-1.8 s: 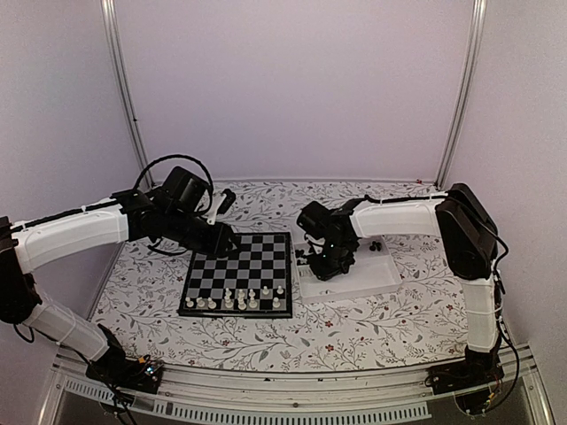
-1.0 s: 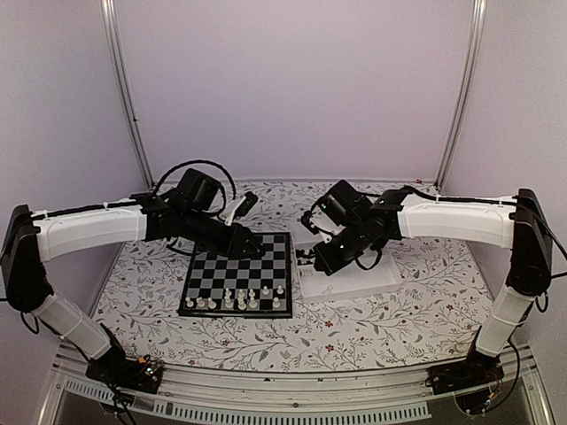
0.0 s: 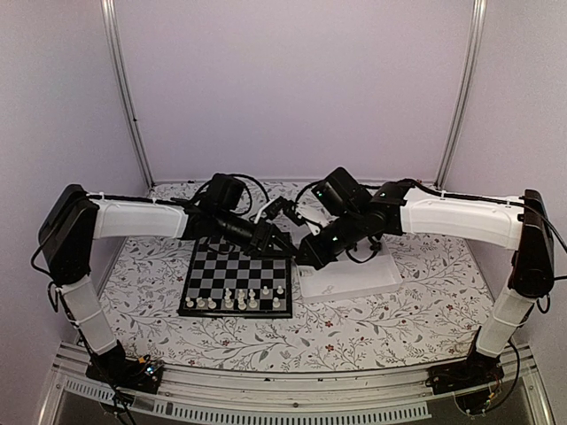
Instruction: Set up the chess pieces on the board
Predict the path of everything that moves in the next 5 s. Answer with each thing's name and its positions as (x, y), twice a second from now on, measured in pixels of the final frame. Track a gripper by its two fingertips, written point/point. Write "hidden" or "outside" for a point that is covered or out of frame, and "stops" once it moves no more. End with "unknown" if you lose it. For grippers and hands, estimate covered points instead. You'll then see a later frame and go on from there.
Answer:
white pawn: (295, 257) (296, 254) (286, 200) (287, 183) (288, 183) (289, 186) (290, 187) (276, 188) (269, 227) (275, 271) (278, 281)
robot's left gripper: (292, 255)/(296, 253) (295, 249)/(296, 248) (284, 193)/(285, 191) (283, 179)/(283, 176) (288, 181)/(288, 178) (289, 183)/(289, 180) (291, 183)/(291, 180) (278, 186)/(281, 178) (221, 187)/(228, 181) (215, 211)/(224, 206) (215, 217)/(224, 212)
robot's right gripper: (297, 262)/(297, 261) (296, 259)/(299, 257) (305, 188)/(317, 188) (289, 186)/(298, 191) (288, 184)/(294, 188) (290, 187)/(293, 189) (291, 188)/(294, 189) (291, 188)/(292, 188) (264, 234)/(266, 233) (280, 274)/(281, 273) (281, 281)/(284, 280)

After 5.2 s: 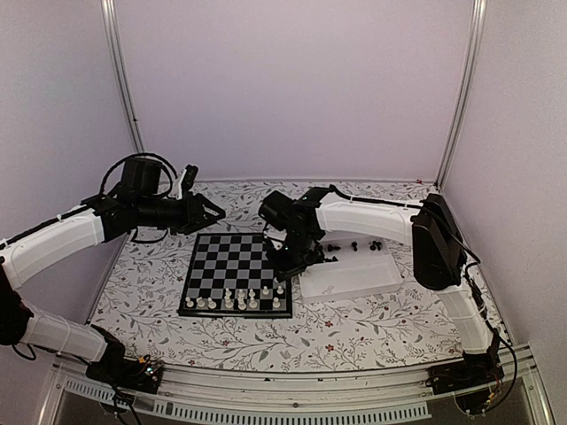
white pawn: (276, 281) (279, 282) (279, 282) (279, 282) (279, 282) (278, 281) (270, 279) (223, 270) (213, 286) (216, 289) (217, 291)
robot's left gripper: (216, 219)/(224, 214) (218, 224)/(226, 220) (253, 252)/(264, 256) (276, 268)/(286, 273) (276, 276)/(286, 279) (279, 276)/(285, 279) (277, 276)/(279, 277) (228, 254)/(230, 254) (212, 282)/(214, 283) (216, 285)/(218, 286) (214, 289)/(219, 290)
robot's right gripper: (279, 281)/(283, 279) (275, 278)/(285, 274) (315, 276)/(330, 273) (313, 274)/(327, 272) (316, 280)/(331, 278) (316, 280)/(331, 277) (317, 279)/(331, 276) (312, 274)/(326, 271) (307, 274)/(321, 271) stops

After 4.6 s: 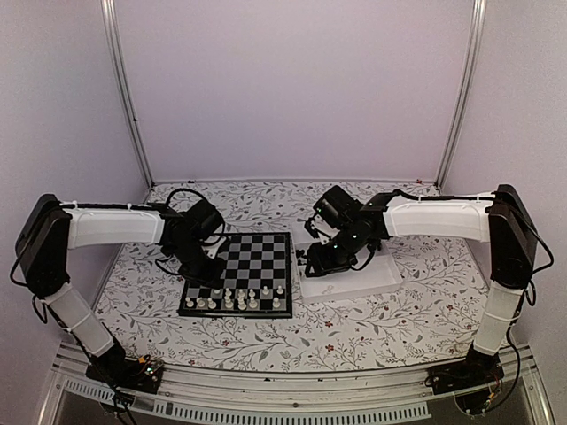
white pawn: (329, 290) (329, 290) (329, 290) (329, 290) (328, 290) (327, 289) (326, 289) (326, 289) (325, 289) (318, 283) (302, 267)
robot's left gripper: (216, 286)/(218, 287) (212, 289)/(220, 291) (216, 248)/(227, 250) (218, 251)/(229, 253) (219, 252)/(229, 254) (218, 257)/(229, 258) (218, 259)/(229, 261) (218, 261)/(229, 263) (217, 265)/(228, 268) (217, 265)/(228, 267) (226, 256)/(236, 257)
robot's right gripper: (307, 274)/(321, 272) (307, 274)/(322, 271) (330, 274)/(345, 272) (325, 288)/(340, 287) (323, 287)/(334, 288) (323, 287)/(329, 287) (321, 274)/(328, 274) (321, 285)/(329, 285) (321, 292)/(326, 291) (316, 287)/(320, 286) (302, 265)/(306, 265)

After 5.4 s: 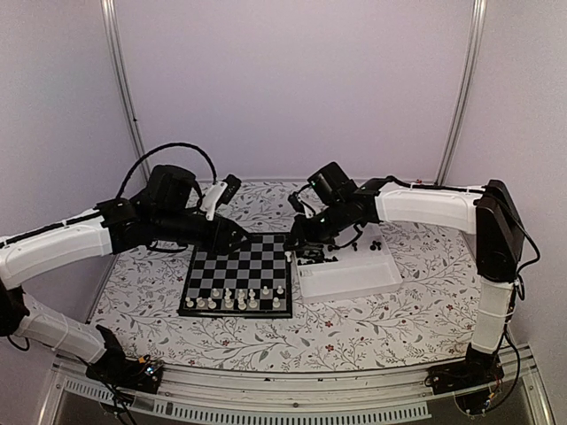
white pawn: (288, 256) (287, 245) (288, 243) (290, 239) (295, 235) hidden hidden hidden (260, 272) stops
robot's left gripper: (243, 235)/(252, 239) (265, 231)/(274, 244) (280, 233)/(290, 246) (276, 231)/(287, 244) (262, 216)/(273, 225) (235, 210)/(246, 212) (229, 213)/(239, 213) (216, 217)/(226, 217) (215, 222)/(226, 222) (228, 258)/(237, 260) (257, 285)/(260, 288)
robot's right gripper: (287, 247)/(290, 247) (284, 238)/(287, 240) (286, 232)/(288, 233) (292, 235)/(294, 236) (293, 233)/(294, 233) (267, 255)/(268, 254) (262, 263)/(264, 262) (256, 271)/(261, 267) (252, 246)/(263, 240) (281, 232)/(294, 226) (313, 260)/(325, 256)

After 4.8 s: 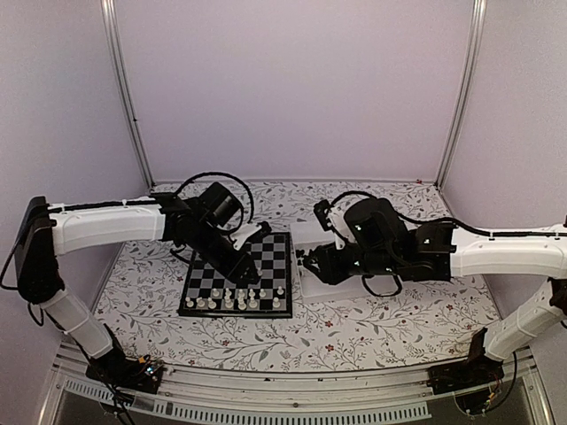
white pawn: (260, 272) hidden hidden hidden (260, 272) (260, 272) (260, 272) (241, 267) (224, 277) (208, 288) (206, 291)
robot's left gripper: (251, 277)/(257, 282) (259, 290)/(261, 292) (262, 289)/(264, 291) (268, 290)/(269, 291) (261, 261)/(268, 267) (256, 269)/(264, 273) (258, 271)/(263, 274) (240, 266)/(242, 267) (205, 283)/(207, 284) (204, 287)/(207, 288) (201, 287)/(207, 290)
robot's right gripper: (304, 262)/(316, 257) (323, 262)/(335, 260) (326, 263)/(338, 261) (325, 266)/(337, 264) (323, 266)/(335, 264) (323, 266)/(335, 263) (324, 265)/(336, 263) (319, 264)/(331, 262) (304, 261)/(316, 258) stops

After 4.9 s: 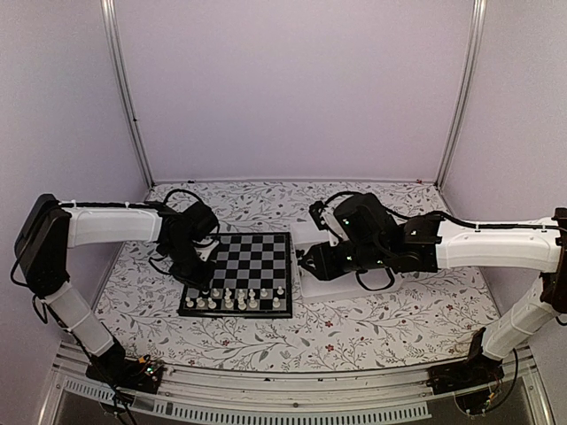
robot's left gripper: (203, 288)/(207, 290) (190, 280)/(200, 283) (173, 347)/(182, 352) (164, 370)/(175, 380) (164, 366)/(173, 375) (163, 367)/(171, 375) (164, 369)/(169, 375) (176, 367)/(178, 369) (194, 304)/(197, 305) (205, 272)/(207, 272) (206, 266)/(208, 266)
robot's right gripper: (302, 263)/(314, 259) (302, 263)/(314, 259) (295, 271)/(306, 266) (291, 272)/(302, 267) (288, 272)/(299, 266) (289, 270)/(300, 265) (291, 267)/(302, 262) (292, 263)/(302, 258) (294, 264)/(304, 259) (304, 266)/(314, 261) (315, 267)/(326, 262)

